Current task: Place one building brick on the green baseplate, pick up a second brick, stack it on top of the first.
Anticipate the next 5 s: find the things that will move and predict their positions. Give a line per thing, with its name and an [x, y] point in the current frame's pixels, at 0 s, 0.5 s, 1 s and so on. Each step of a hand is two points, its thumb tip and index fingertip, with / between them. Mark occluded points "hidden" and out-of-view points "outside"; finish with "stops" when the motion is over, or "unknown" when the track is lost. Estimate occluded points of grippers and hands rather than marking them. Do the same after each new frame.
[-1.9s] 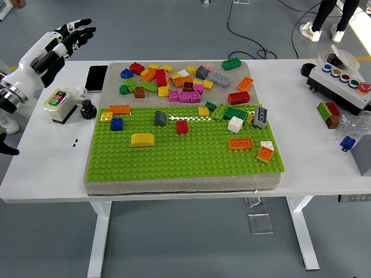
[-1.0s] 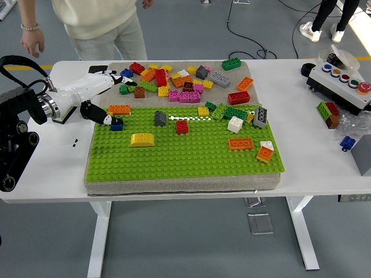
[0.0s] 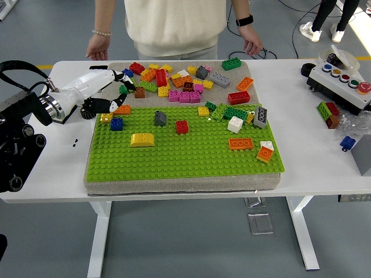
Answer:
white and black robot hand: [126, 95]/[136, 89] [127, 97]/[139, 90] [133, 129]/[144, 96] [138, 142]/[149, 111] [140, 149]/[150, 120] [140, 150]/[149, 124] [140, 148]/[148, 129] [140, 147]/[148, 132] stops
human hand on the left: [106, 58]/[103, 62] [137, 62]/[114, 60] [137, 64]/[111, 60] stops
human hand on the right: [244, 49]/[247, 54] [259, 60]/[283, 62] [257, 62]/[283, 64] stops

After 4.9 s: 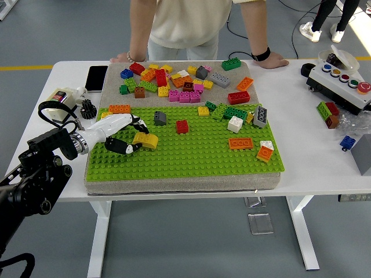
yellow rounded brick: [146, 140] [149, 144] [152, 149] [153, 153] stops
white and black robot hand: [141, 145]/[148, 133] [145, 148]/[151, 137] [148, 154]/[154, 142] [149, 158]/[155, 146] [149, 161]/[157, 146] [151, 166]/[159, 142] [155, 165]/[162, 133] [159, 160]/[165, 126] stops

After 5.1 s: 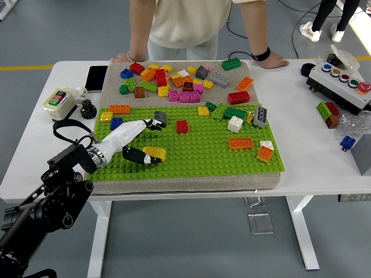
white and black robot hand: [161, 160]/[166, 126] [162, 160]/[167, 126] [164, 162]/[170, 127] [166, 159]/[172, 124] [168, 152]/[174, 118] [168, 152]/[173, 118] [167, 153]/[171, 119] [166, 154]/[170, 121] [165, 154]/[167, 121] [163, 154]/[166, 122] [167, 152]/[171, 118]

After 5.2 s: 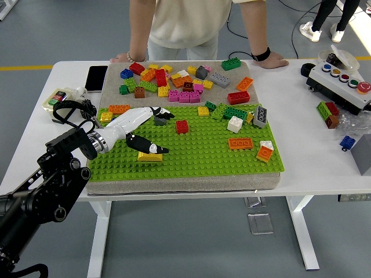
red square brick: [182, 127] [182, 127] [182, 127] [182, 127] [182, 127] [182, 127] [182, 127] [182, 127] [182, 127] [152, 125] [141, 131]
white and black robot hand: [169, 151]/[174, 116] [156, 155]/[154, 133] [155, 166]/[151, 146] [155, 168]/[150, 151] [155, 169]/[150, 154] [156, 169]/[151, 155] [155, 159]/[150, 145] [152, 135]/[147, 119] [142, 127]/[140, 97] [135, 133]/[136, 100] [132, 136]/[133, 104]
human hand on the right: [258, 63]/[285, 64] [258, 63]/[285, 64] [258, 63]/[285, 64] [258, 63]/[285, 64] [258, 63]/[285, 64] [258, 63]/[285, 64] [238, 71]/[260, 76] [189, 94]/[197, 105] [165, 108]/[166, 124] [151, 120]/[147, 129] [146, 123]/[141, 132]

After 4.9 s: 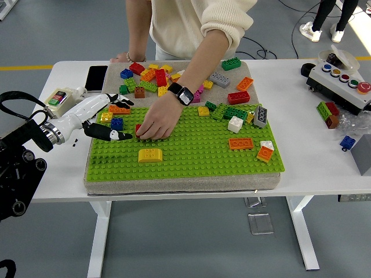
dark gray sloped brick: hidden [162, 117] [173, 130] stops
white and black robot hand: [132, 136]/[133, 104] [130, 135]/[134, 104] [134, 137]/[140, 106] [136, 132]/[145, 103] [140, 132]/[148, 109] [141, 138]/[150, 113] [142, 141]/[150, 114] [142, 141]/[150, 117] [142, 139]/[149, 121] [142, 138]/[148, 124] [141, 138]/[148, 125]
human hand on the left: [137, 64]/[111, 60] [137, 64]/[111, 60] [137, 64]/[111, 60] [137, 64]/[111, 60] [137, 64]/[111, 60] [137, 64]/[111, 60] [137, 64]/[111, 60] [137, 64]/[111, 60] [137, 64]/[111, 61] [150, 64]/[137, 66] [155, 60]/[149, 65]
human hand on the right: [142, 126]/[137, 134] [161, 110]/[157, 121] [174, 115]/[181, 127] [256, 57]/[268, 58] [256, 62]/[280, 63] [257, 62]/[283, 64] stops

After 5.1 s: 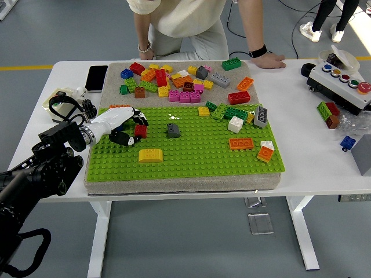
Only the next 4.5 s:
red square brick: [140, 131] [143, 125] [146, 123] [147, 132] [147, 143] [149, 147] [149, 150] stops
white and black robot hand: [140, 138]/[148, 125] [144, 130]/[150, 118] [146, 129]/[153, 117] [148, 138]/[155, 126] [147, 149]/[155, 137] [149, 154]/[157, 142] [150, 156]/[157, 144] stops
human hand on the left: [155, 59]/[150, 64] [141, 58]/[134, 63] [149, 56]/[143, 60] [145, 59]/[137, 62] [135, 62]/[120, 62] [138, 63]/[113, 61] stops

